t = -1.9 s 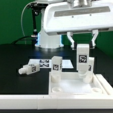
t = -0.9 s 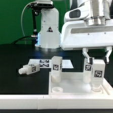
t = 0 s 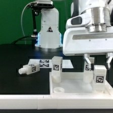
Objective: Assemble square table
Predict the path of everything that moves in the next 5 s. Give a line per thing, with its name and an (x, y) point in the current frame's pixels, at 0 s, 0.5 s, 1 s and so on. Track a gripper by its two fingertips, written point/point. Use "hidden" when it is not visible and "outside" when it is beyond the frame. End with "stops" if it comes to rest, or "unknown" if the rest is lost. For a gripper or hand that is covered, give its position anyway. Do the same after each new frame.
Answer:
gripper: (94, 69)/(104, 69) (85, 65)/(110, 64) (86, 72)/(110, 73) (92, 73)/(111, 74) (97, 73)/(107, 75) (105, 74)/(108, 78) (97, 74)/outside (91, 75)/outside (97, 76)/(107, 77) (98, 75)/(104, 78) (100, 75)/(105, 79)

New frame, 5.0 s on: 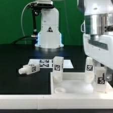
gripper: (100, 75)/(105, 79) (93, 74)/(112, 79) (89, 75)/outside (96, 75)/(106, 77) (98, 75)/(101, 78) (96, 75)/(106, 79) (90, 75)/(112, 79) (90, 76)/outside (96, 76)/(106, 78) (100, 76)/(102, 79) (101, 76)/(101, 79)

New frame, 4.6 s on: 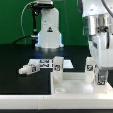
gripper: (101, 76)/(102, 79) (102, 76)/(101, 79) (103, 76)/(100, 79) (101, 68)/(102, 73) (94, 69)/(107, 75) (92, 74)/(108, 78) (95, 74)/(101, 77) (97, 74)/(97, 77) (98, 72)/(95, 78) (89, 58)/(86, 62) (82, 56)/(82, 60)

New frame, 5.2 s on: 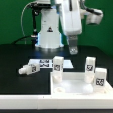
white table leg: (30, 69) (30, 69) (30, 69) (30, 69) (30, 69) (30, 69) (30, 69) (30, 69) (29, 69) (32, 67) (35, 64)
gripper: (69, 50)/(72, 52) (61, 49)/(69, 50) (33, 53)/(45, 54) (30, 54)/(42, 55) (23, 58)/(33, 61) (21, 59)/(30, 62) (24, 62)/(32, 66) (26, 67)/(36, 71) (28, 68)/(33, 70) (25, 65)/(31, 66) (31, 65)/(38, 64)

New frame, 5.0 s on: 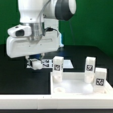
white table leg: (35, 64) (29, 64) (29, 64) (27, 66) (24, 67) (23, 67) stops
gripper: (31, 65)/(38, 64) (25, 65)/(30, 64) (26, 66)/(28, 63) (27, 68)/(24, 65) (26, 68)/(21, 65) (28, 69)/(18, 64) (23, 62)/(17, 56) (21, 63)/(22, 56) (15, 63)/(28, 58) (12, 64)/(28, 61) (12, 63)/(30, 64)

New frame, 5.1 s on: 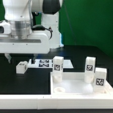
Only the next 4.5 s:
white table leg: (22, 67) (22, 67) (22, 67) (22, 67) (22, 67) (22, 67) (26, 60) (29, 57) (30, 56) (36, 56)
gripper: (13, 63)/(30, 63) (13, 61)/(30, 61) (16, 61)/(32, 60) (16, 63)/(33, 63) (15, 67)/(31, 66) (18, 67)/(29, 67) (23, 62)/(30, 61) (23, 58)/(30, 57) (29, 48)/(39, 46) (30, 53)/(39, 52)

